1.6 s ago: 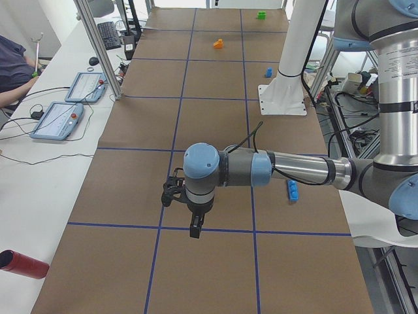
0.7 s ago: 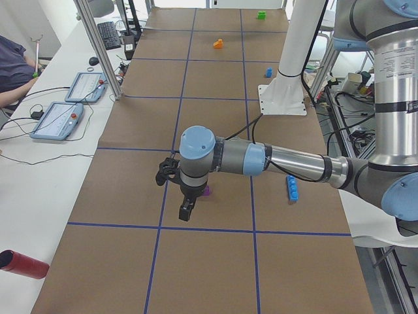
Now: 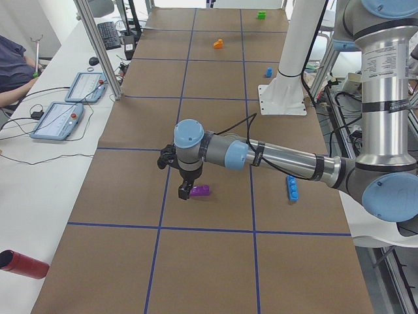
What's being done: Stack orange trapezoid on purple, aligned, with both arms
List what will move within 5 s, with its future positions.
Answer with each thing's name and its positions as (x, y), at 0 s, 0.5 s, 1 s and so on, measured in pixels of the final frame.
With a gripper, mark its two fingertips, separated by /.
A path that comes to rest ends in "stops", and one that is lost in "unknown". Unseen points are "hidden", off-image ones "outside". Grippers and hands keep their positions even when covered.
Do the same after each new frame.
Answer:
purple trapezoid block: (199, 191) (199, 191) (199, 191) (199, 191) (199, 191) (197, 173) (196, 153) (196, 132) (207, 105) (209, 98) (211, 95)
robot's left gripper: (187, 196)/(197, 177) (194, 192)/(198, 173) (197, 195)/(198, 177) (199, 196)/(200, 179) (201, 198)/(202, 184) (200, 193)/(201, 186) (196, 169)/(197, 163) (197, 133)/(199, 128) (208, 107)/(209, 103) (211, 98)/(212, 94) (212, 98)/(213, 95)

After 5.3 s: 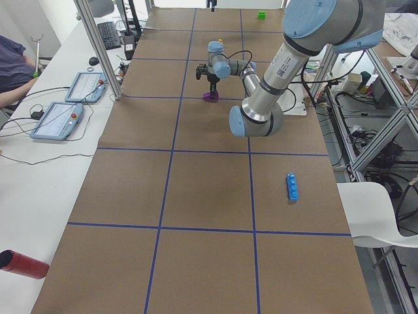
orange trapezoid block: (218, 44) (218, 44) (218, 44) (218, 44) (218, 44) (218, 44) (218, 44) (217, 47) (215, 55) (212, 62) (212, 70)
robot's left gripper: (213, 99)/(213, 95) (214, 100)/(214, 94) (213, 97)/(214, 88) (213, 100)/(217, 90) (205, 119)/(212, 108) (201, 124)/(210, 113) (201, 124)/(210, 112) (202, 125)/(210, 113) (207, 131)/(213, 119) (202, 144)/(210, 131) (196, 163)/(207, 148)
robot's right gripper: (212, 12)/(208, 8) (212, 13)/(208, 8) (212, 15)/(209, 11) (212, 25)/(211, 21) (213, 39)/(213, 33) (216, 45)/(216, 39) (219, 46)/(218, 43) (219, 46)/(219, 44) (213, 49)/(212, 47) (211, 63)/(211, 61) (214, 80)/(214, 77)

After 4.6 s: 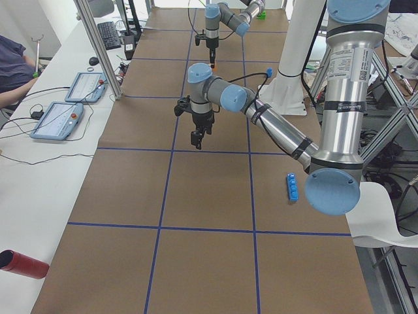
orange trapezoid block: (212, 64) (212, 73) (213, 81) (214, 90) stops
robot's left gripper: (199, 148)/(209, 135) (196, 165)/(207, 150) (196, 167)/(207, 151) (196, 167)/(207, 152) stops
robot's right gripper: (212, 68)/(212, 66) (214, 83)/(215, 80) (217, 89)/(217, 86) (216, 91)/(216, 88) (215, 91)/(215, 87) (215, 91)/(215, 87) (215, 91)/(215, 88) (216, 92)/(216, 89) (216, 94)/(217, 91) (217, 95)/(217, 91) (216, 95)/(216, 86)

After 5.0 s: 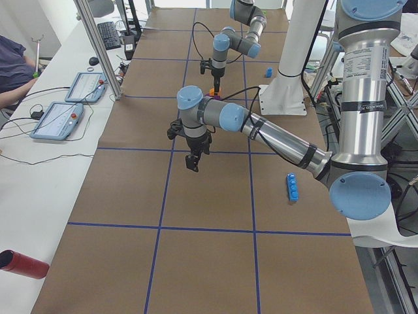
robot's left gripper: (196, 171)/(207, 155) (194, 182)/(203, 165) (186, 214)/(195, 193) (189, 217)/(197, 195) (189, 218)/(197, 196) (192, 222)/(199, 199) (194, 219)/(201, 195) (196, 220)/(203, 196) (198, 221)/(204, 198) stops
robot's right gripper: (216, 95)/(215, 86) (205, 84)/(206, 75) (196, 59)/(195, 52) (192, 30)/(190, 23) (201, 10)/(198, 4) (213, 4)/outside stops

